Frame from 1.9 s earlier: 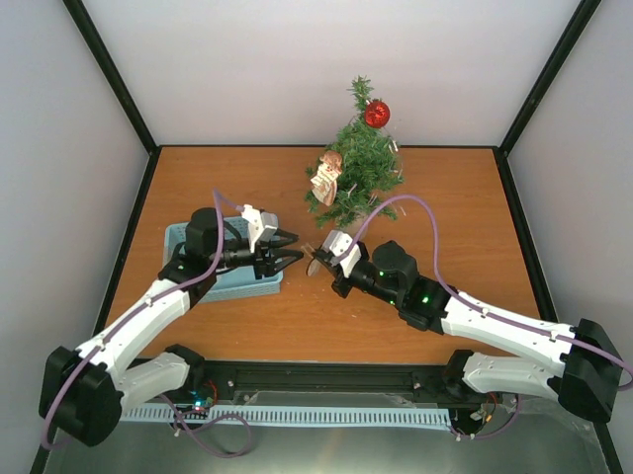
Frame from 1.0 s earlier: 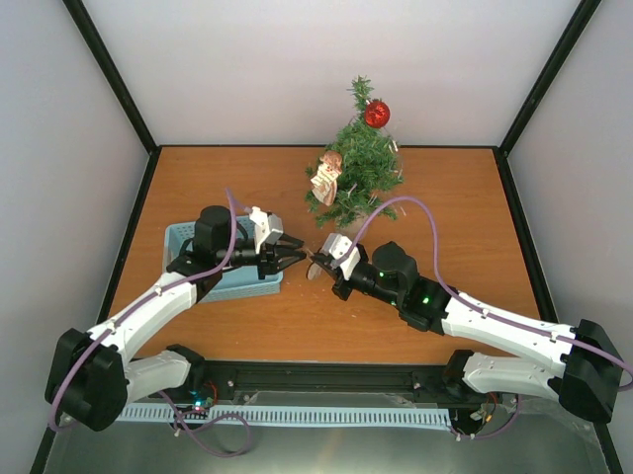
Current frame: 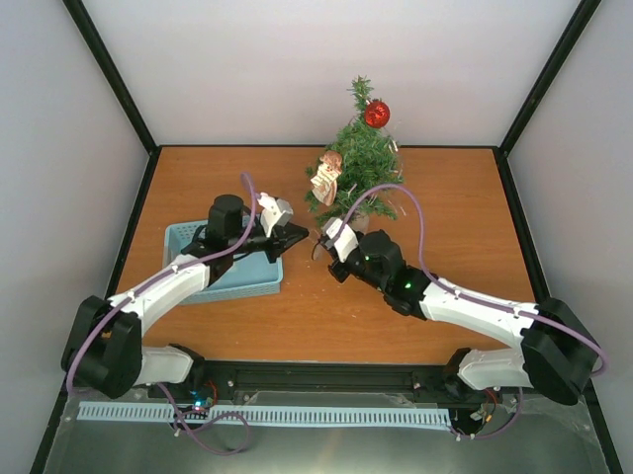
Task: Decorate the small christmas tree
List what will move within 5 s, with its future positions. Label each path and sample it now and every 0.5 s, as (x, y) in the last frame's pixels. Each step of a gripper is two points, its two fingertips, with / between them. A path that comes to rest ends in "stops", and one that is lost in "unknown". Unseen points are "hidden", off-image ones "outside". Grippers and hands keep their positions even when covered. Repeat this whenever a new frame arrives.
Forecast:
wooden heart ornament: (316, 251) (319, 240) (321, 236) (319, 234) (315, 233) (314, 229) (317, 239) stops
robot's left gripper: (307, 232)/(307, 232) (310, 223)/(310, 223) (311, 217)/(311, 217) (310, 210)/(310, 210) (311, 209)/(311, 209) (313, 207)/(313, 207) (315, 211)/(315, 211) (314, 211)/(317, 216) (300, 201)/(311, 214) (233, 217)/(264, 213) (200, 249)/(221, 236)
robot's right gripper: (320, 240)/(320, 239) (325, 231)/(325, 231) (326, 225)/(327, 225) (328, 220)/(328, 220) (324, 225)/(332, 219) (333, 242)/(342, 234) (335, 242)/(344, 234) (337, 240)/(351, 229) (336, 254)/(366, 226) (347, 256)/(380, 229) (357, 254)/(392, 231)

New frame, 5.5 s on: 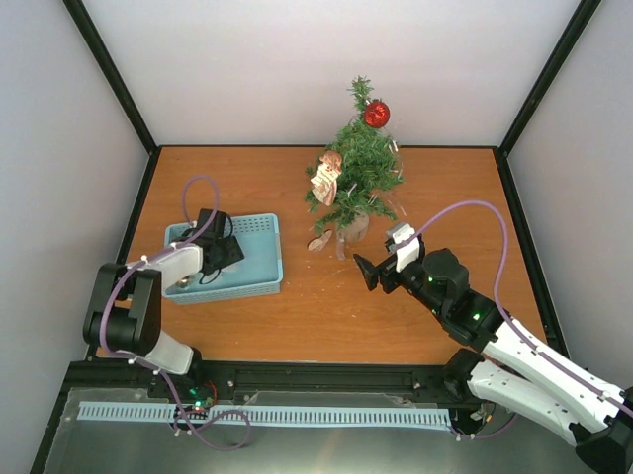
white glitter bow: (217, 271) (217, 271) (217, 271) (217, 271) (217, 271) hidden (226, 247) (241, 209) (251, 199) stops
small gold bauble: (183, 282) (187, 282) (192, 283) (193, 283) (193, 283) (193, 283) (194, 278) (253, 243) (264, 239) stops
robot's left gripper: (215, 261)/(236, 251) (226, 249)/(229, 248) (231, 222)/(231, 222) (217, 211)/(232, 210) (217, 240)/(234, 238) (224, 260)/(236, 259) (235, 240)/(235, 240) (243, 202)/(243, 202) (255, 190)/(255, 190) (258, 193)/(258, 194) (255, 189)/(256, 189)
robot's right gripper: (356, 254)/(390, 231) (355, 255)/(389, 231) (376, 239)/(416, 226) (396, 230)/(440, 221) (389, 240)/(430, 227) (379, 242)/(418, 224) (377, 242)/(417, 224) (373, 243)/(411, 226) (355, 241)/(381, 218) (310, 206)/(323, 193) (262, 206)/(278, 188)

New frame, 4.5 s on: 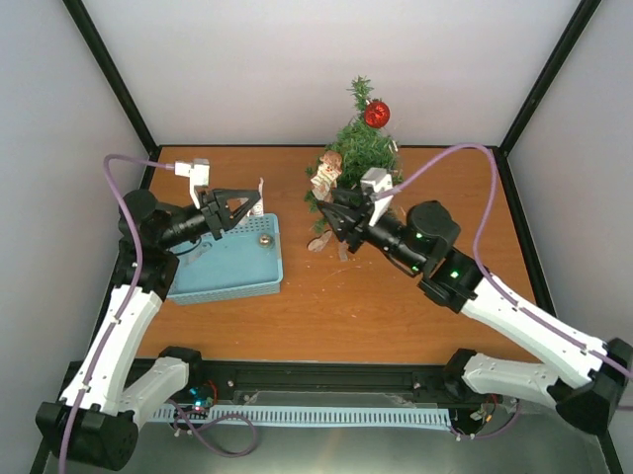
white glitter bow: (255, 201) (252, 201) (256, 204) (270, 212) (309, 204) (311, 237) (297, 258) (289, 259) (288, 259) (289, 240) (287, 213)
robot's left gripper: (258, 193)/(258, 193) (256, 189)/(256, 189) (256, 189)/(256, 189) (254, 189)/(258, 192) (255, 190)/(265, 199) (275, 199)/(279, 223) (283, 216)/(278, 240) (287, 225)/(279, 248) (289, 231)/(286, 241) (289, 221)/(289, 221) (276, 191)/(276, 191)
robot's right gripper: (319, 204)/(331, 192) (265, 205)/(281, 187) (252, 209)/(262, 199) (268, 213)/(269, 212) (329, 201)/(330, 200) (327, 227)/(327, 226) (308, 249)/(308, 248) (296, 246)/(296, 246) (295, 245)/(295, 244) (307, 231)/(317, 215) (312, 220)/(326, 204)

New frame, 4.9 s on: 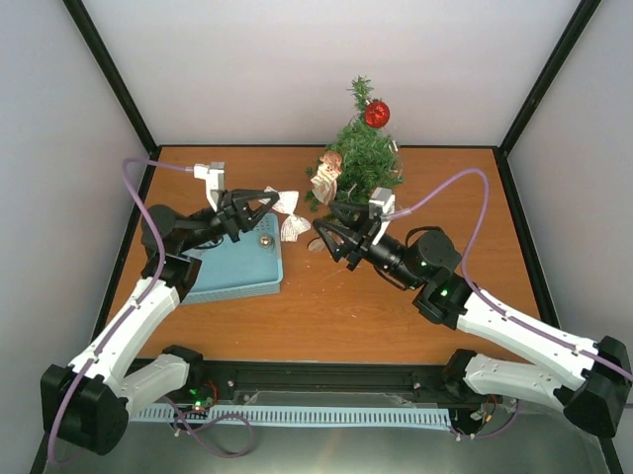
white glitter bow: (288, 213) (281, 206) (305, 188) (346, 184) (375, 178) (369, 173) (367, 170) (368, 167) stops
robot's left gripper: (278, 194)/(278, 194) (268, 187)/(268, 187) (268, 183)/(269, 194) (263, 179)/(281, 202) (260, 202)/(283, 224) (261, 205)/(284, 228) stops
robot's right gripper: (315, 221)/(329, 203) (300, 221)/(310, 207) (302, 212)/(302, 211) (373, 197)/(374, 196) (398, 175)/(398, 174) (390, 166)/(390, 166) (385, 159)/(385, 158) (384, 156)/(384, 155) (387, 152)/(387, 151) (385, 148)/(384, 147) (384, 149)/(384, 140)

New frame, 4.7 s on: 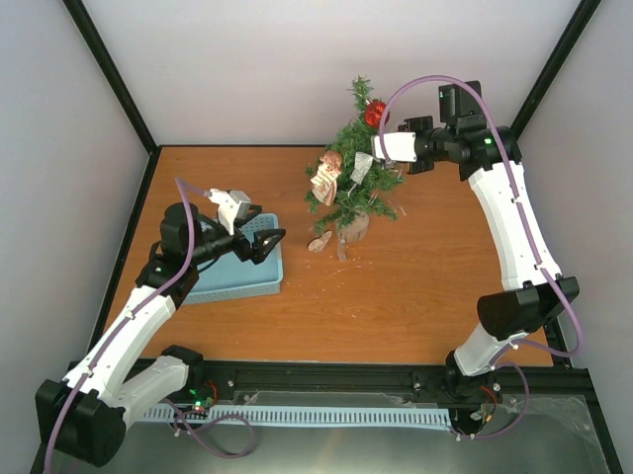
robot's left gripper: (262, 209)/(285, 232) (262, 209)/(285, 233) (257, 207)/(283, 229) (254, 208)/(281, 229) (252, 207)/(279, 228) (243, 213)/(274, 224) (248, 208)/(278, 220) (267, 201)/(285, 206) (296, 195)/(304, 195) (308, 198)/(310, 198) (312, 208)/(313, 208)
robot's right gripper: (385, 149)/(385, 143) (383, 158)/(383, 146) (386, 166)/(395, 146) (376, 168)/(398, 148) (368, 171)/(392, 151) (371, 176)/(404, 155) (387, 213)/(419, 216) (385, 232)/(404, 241) (384, 234)/(401, 241) (386, 237)/(398, 241) (389, 239)/(392, 240)

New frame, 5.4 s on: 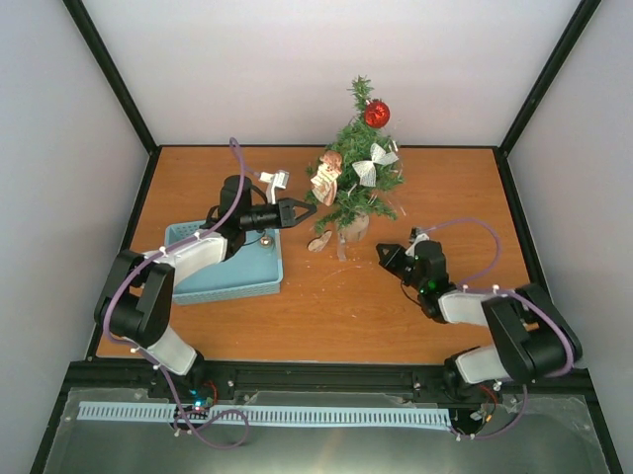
wooden heart ornament: (319, 242) (319, 242) (319, 242) (319, 242) (322, 241) (327, 240) (335, 241) stops
robot's left gripper: (315, 210)/(316, 209) (311, 205)/(315, 204) (305, 199)/(315, 198) (305, 201)/(316, 199) (312, 198)/(313, 198) (321, 207)/(321, 207) (304, 202)/(315, 201) (271, 207)/(290, 204) (212, 235)/(235, 225) (196, 240)/(221, 231) (205, 250)/(228, 240)
robot's right gripper: (377, 246)/(377, 246) (354, 247)/(354, 248) (342, 240)/(342, 240) (339, 237)/(340, 237) (351, 234)/(351, 234) (364, 226)/(364, 227) (364, 214)/(364, 215) (361, 211)/(362, 212) (366, 226)/(376, 231) (378, 230)/(393, 232) (398, 227)/(417, 227)

